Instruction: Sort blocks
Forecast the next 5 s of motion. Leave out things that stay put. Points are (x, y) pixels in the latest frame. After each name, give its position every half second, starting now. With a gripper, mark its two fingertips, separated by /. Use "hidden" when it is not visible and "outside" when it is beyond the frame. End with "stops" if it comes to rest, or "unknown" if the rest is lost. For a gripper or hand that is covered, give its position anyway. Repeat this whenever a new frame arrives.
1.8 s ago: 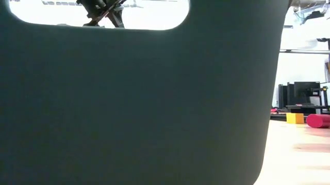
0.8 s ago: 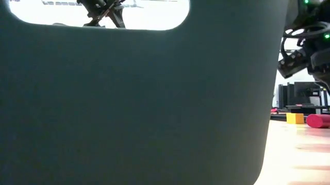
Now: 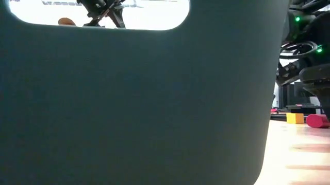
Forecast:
green studded brick: hidden hidden (328, 109) hidden (181, 4) (140, 18) hidden hidden hidden hidden hidden
left gripper: (125, 34)/(108, 45) (125, 33)/(108, 45) (126, 33)/(110, 44) (126, 33)/(110, 45) (129, 32)/(113, 44) (125, 33)/(108, 44) (127, 32)/(109, 43) (127, 28)/(112, 41) stops
right gripper: (329, 125)/(329, 123) outside (325, 111)/(329, 108) outside (180, 0)/(189, 2) (128, 6)/(142, 18) outside outside (328, 108)/(329, 106) (327, 122)/(329, 126) outside

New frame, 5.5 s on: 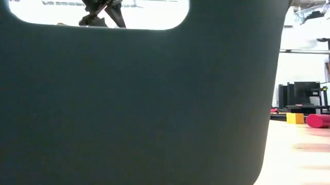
red cylinder: (319, 121) (319, 121) (319, 121) (319, 121) (319, 121) (320, 121) (306, 119) hidden hidden hidden (185, 8)
left gripper: (125, 30)/(111, 40) (124, 31)/(109, 40) (123, 32)/(107, 41) (123, 32)/(108, 41) (123, 32)/(108, 41) (123, 32)/(108, 41) (122, 32)/(107, 41) (128, 28)/(115, 39) (161, 11)/(155, 30) (194, 11)/(189, 26) (192, 4)/(190, 12)
right gripper: outside outside outside outside (308, 107)/(302, 104) (322, 118)/(310, 113) (313, 123)/(304, 117) (253, 98)/(247, 92) outside outside outside

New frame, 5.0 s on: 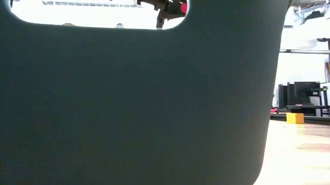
left gripper: (192, 4)/(190, 12) (151, 22)/(146, 28) (109, 40)/(102, 43) (113, 60)/(103, 63) (118, 63)/(106, 66) (121, 61)/(107, 65) (124, 59)/(108, 64) (123, 55)/(107, 61) (121, 55)/(105, 61) stops
right gripper: outside outside outside outside outside outside (268, 105)/(285, 105) (278, 115)/(291, 111) (294, 120)/(300, 116) (299, 121)/(301, 117) outside

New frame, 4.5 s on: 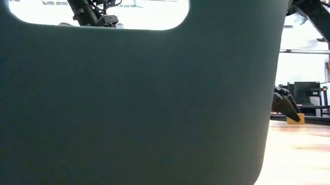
left gripper: (119, 55)/(103, 61) (119, 55)/(103, 60) (118, 44)/(104, 52) (113, 31)/(102, 43) (106, 25)/(97, 37) (105, 17)/(101, 29) (101, 24)/(97, 34) (96, 31)/(93, 40) (95, 29)/(91, 38) (88, 39)/(83, 47) (82, 49)/(75, 55)
right gripper: (299, 121)/(301, 117) outside outside outside outside outside outside outside (260, 62)/(260, 44) (267, 64)/(264, 48) (271, 64)/(267, 50)

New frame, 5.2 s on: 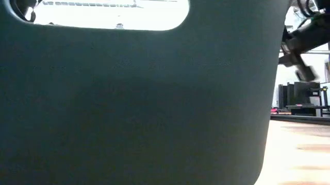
right gripper: (271, 63)/(266, 49) (263, 57)/(260, 46) outside outside outside outside outside outside outside outside outside

